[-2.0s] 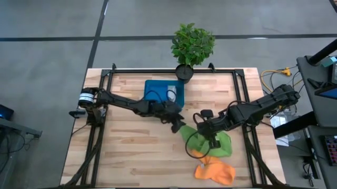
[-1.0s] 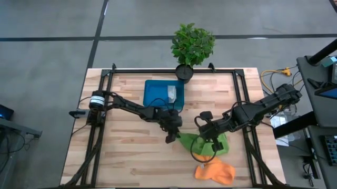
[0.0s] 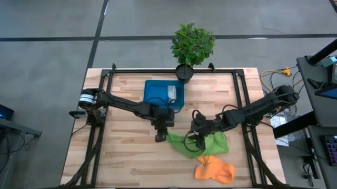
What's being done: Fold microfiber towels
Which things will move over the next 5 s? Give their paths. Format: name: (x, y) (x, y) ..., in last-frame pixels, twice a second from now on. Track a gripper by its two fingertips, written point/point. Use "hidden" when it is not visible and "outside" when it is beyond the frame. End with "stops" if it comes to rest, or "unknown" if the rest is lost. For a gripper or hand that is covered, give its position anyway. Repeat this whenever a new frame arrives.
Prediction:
green microfiber towel: (201, 144) (199, 144) (193, 144) (181, 142) (166, 128) (154, 115) (153, 117) (153, 116) (153, 114) (153, 116) (154, 117)
orange microfiber towel: (214, 169) (214, 169) (211, 168) (206, 165) (201, 162) (199, 161) stops
robot's left gripper: (167, 134)/(167, 134) (166, 135)/(166, 135) (156, 132)/(156, 132) (152, 123)/(152, 123) (150, 110)/(150, 110) (150, 97)/(150, 97) (149, 98)/(149, 98) (149, 97)/(149, 97) (151, 94)/(151, 94) (151, 91)/(151, 91) (147, 91)/(147, 91)
robot's right gripper: (188, 137)/(188, 133) (189, 143)/(190, 138) (195, 141)/(196, 138) (190, 140)/(191, 138) (177, 135)/(178, 133) (172, 127)/(172, 126) (169, 123)/(169, 123) (167, 127)/(167, 126) (165, 127)/(166, 123) (163, 125)/(163, 125) (175, 122)/(175, 122)

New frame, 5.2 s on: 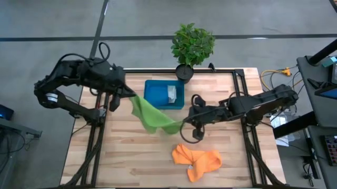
green microfiber towel: (154, 118) (152, 122) (151, 136) (153, 151) (156, 150) (158, 147) (159, 140) (159, 139) (159, 139) stops
orange microfiber towel: (199, 161) (199, 161) (199, 161) (199, 161) (199, 160) (200, 160) (202, 158) (202, 158) (203, 158) (216, 151) (225, 143)
robot's left gripper: (137, 94)/(137, 94) (117, 101)/(117, 101) (120, 125)/(120, 125) (114, 162)/(114, 162) (127, 139)/(127, 139) (128, 122)/(128, 122) (128, 114)/(129, 115) (129, 111)/(132, 115) (135, 114)/(138, 118) (140, 124)/(143, 128) (131, 148)/(129, 153)
robot's right gripper: (183, 120)/(183, 120) (186, 119)/(186, 119) (189, 133)/(189, 133) (193, 152)/(193, 152) (190, 132)/(190, 132) (192, 119)/(192, 119) (193, 114)/(193, 113) (192, 123)/(193, 121) (195, 157)/(196, 155) (219, 149)/(220, 148) (204, 141)/(204, 140)

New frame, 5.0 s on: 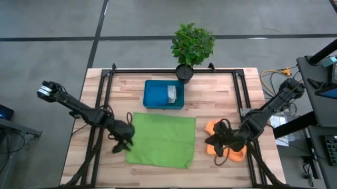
green microfiber towel: (161, 141) (161, 141) (161, 141) (161, 141) (161, 141) (161, 144) (161, 147) (161, 149) (162, 146) (162, 148) (162, 156)
robot's left gripper: (134, 146)/(132, 150) (126, 152)/(122, 156) (134, 153)/(130, 155) (132, 156)/(130, 157) (130, 158)/(130, 158) (130, 159)/(130, 159) (128, 164)/(128, 164) (126, 163)/(126, 163) (128, 150)/(128, 150) (125, 164)/(125, 164) (124, 173)/(124, 173)
robot's right gripper: (205, 141)/(205, 140) (201, 150)/(201, 149) (197, 160)/(198, 159) (191, 172)/(190, 170) (189, 169)/(186, 163) (191, 165)/(189, 162) (191, 167)/(191, 167) (195, 168)/(195, 168) (195, 149)/(195, 149) (193, 163)/(193, 163) (195, 176)/(195, 176)

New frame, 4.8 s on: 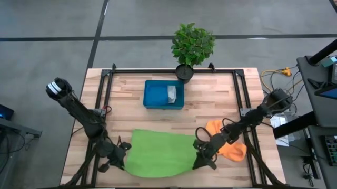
green microfiber towel: (162, 153) (163, 156) (164, 154) (165, 153) (165, 153) (166, 152) (166, 152) (167, 150) stops
orange microfiber towel: (226, 141) (226, 141) (226, 141) (226, 141) (227, 141) (227, 141) (228, 141) (229, 139) (231, 138) stops
robot's left gripper: (124, 170)/(124, 170) (124, 173)/(124, 173) (128, 159)/(128, 159) (135, 149)/(135, 149) (138, 147)/(138, 147) (139, 145)/(139, 145) (138, 143)/(138, 143) (138, 142)/(138, 142) (138, 140)/(138, 140) (137, 139)/(137, 139) (139, 133)/(139, 136)
robot's right gripper: (193, 169)/(193, 169) (192, 176)/(192, 176) (196, 165)/(196, 165) (195, 160)/(195, 160) (195, 158)/(195, 158) (195, 156)/(195, 156) (197, 153)/(197, 153) (200, 148)/(200, 148) (199, 143)/(199, 143) (200, 143)/(200, 143) (199, 144)/(201, 141)

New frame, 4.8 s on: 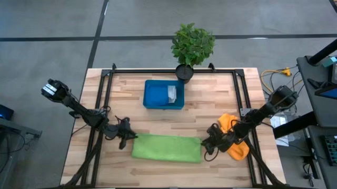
green microfiber towel: (166, 148) (167, 148) (166, 148) (164, 148) (168, 144) (171, 143) (171, 143) (173, 145) (174, 146) (173, 146) (168, 145)
robot's left gripper: (138, 136)/(138, 137) (140, 134)/(140, 138) (140, 144)/(140, 144) (142, 153)/(142, 153) (148, 162)/(148, 162) (151, 154)/(151, 154) (150, 152)/(150, 152) (166, 155)/(166, 155) (185, 121)/(185, 121) (180, 123)/(180, 123) (167, 124)/(167, 124)
robot's right gripper: (201, 144)/(202, 142) (194, 148)/(195, 143) (196, 148)/(196, 148) (192, 138)/(192, 138) (190, 121)/(190, 121) (199, 120)/(199, 120) (211, 136)/(211, 136) (212, 146)/(212, 146) (208, 152)/(208, 152) (206, 153)/(206, 153) (206, 150)/(206, 150)

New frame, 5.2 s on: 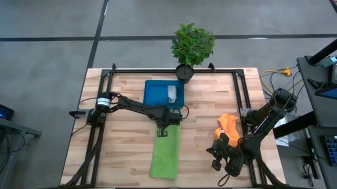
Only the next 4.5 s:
robot's left gripper: (162, 122)/(162, 122) (161, 124)/(161, 124) (161, 122)/(161, 122) (136, 155)/(136, 155) (144, 170)/(141, 172) (156, 170)/(151, 172) (155, 172)/(149, 174) (160, 170)/(156, 171) stops
robot's right gripper: (206, 150)/(206, 150) (206, 149)/(206, 149) (200, 145)/(200, 145) (192, 139)/(192, 139) (189, 138)/(189, 138) (193, 154)/(193, 154) (194, 156)/(194, 156) (195, 157)/(195, 157) (192, 161)/(192, 161) (186, 181)/(184, 175)

